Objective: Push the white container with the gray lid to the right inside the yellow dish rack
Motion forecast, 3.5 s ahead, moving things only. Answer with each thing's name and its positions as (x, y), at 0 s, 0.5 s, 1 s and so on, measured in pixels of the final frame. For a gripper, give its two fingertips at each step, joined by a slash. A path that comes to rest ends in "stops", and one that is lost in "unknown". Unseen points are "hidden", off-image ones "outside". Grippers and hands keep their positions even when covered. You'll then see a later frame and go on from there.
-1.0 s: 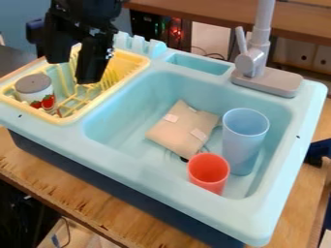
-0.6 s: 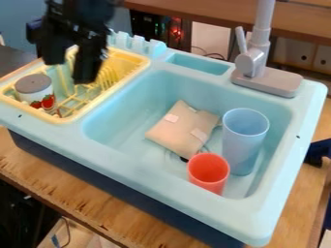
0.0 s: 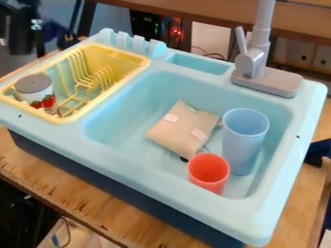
white container with gray lid: (37, 94) (37, 94) (40, 95) (46, 97) (52, 100) (61, 101) stops
black robot gripper: (0, 37)/(20, 53) (0, 42)/(2, 57) (0, 60)/(9, 75) (0, 72)/(16, 88) (0, 80)/(21, 96) (8, 76)/(29, 92) (4, 51)/(20, 66) (0, 30)/(12, 44)

